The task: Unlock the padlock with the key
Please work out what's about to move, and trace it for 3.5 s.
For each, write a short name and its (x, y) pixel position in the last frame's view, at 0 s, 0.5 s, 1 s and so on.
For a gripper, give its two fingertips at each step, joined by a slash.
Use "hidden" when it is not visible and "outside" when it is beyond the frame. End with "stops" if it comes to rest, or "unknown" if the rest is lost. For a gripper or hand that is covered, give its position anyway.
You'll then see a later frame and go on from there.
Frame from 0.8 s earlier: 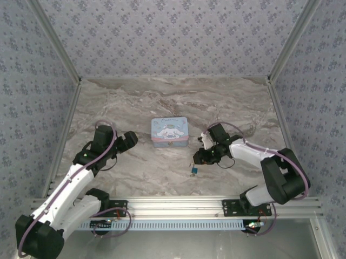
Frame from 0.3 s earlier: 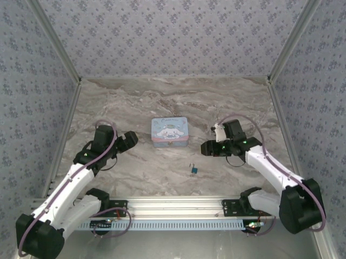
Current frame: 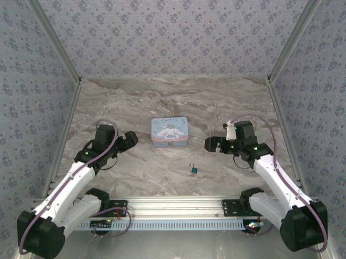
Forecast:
robot's left gripper: (119, 145)/(134, 137) (118, 145)/(133, 137) (104, 136)/(122, 129) (98, 131)/(118, 128) (99, 133)/(118, 132) (103, 126)/(122, 127) (98, 123)/(116, 121) (99, 124)/(117, 122)
robot's right gripper: (206, 143)/(222, 145) (212, 143)/(228, 145) (230, 129)/(249, 133) (237, 131)/(255, 135) (229, 126)/(247, 127) (229, 122)/(248, 122) stops

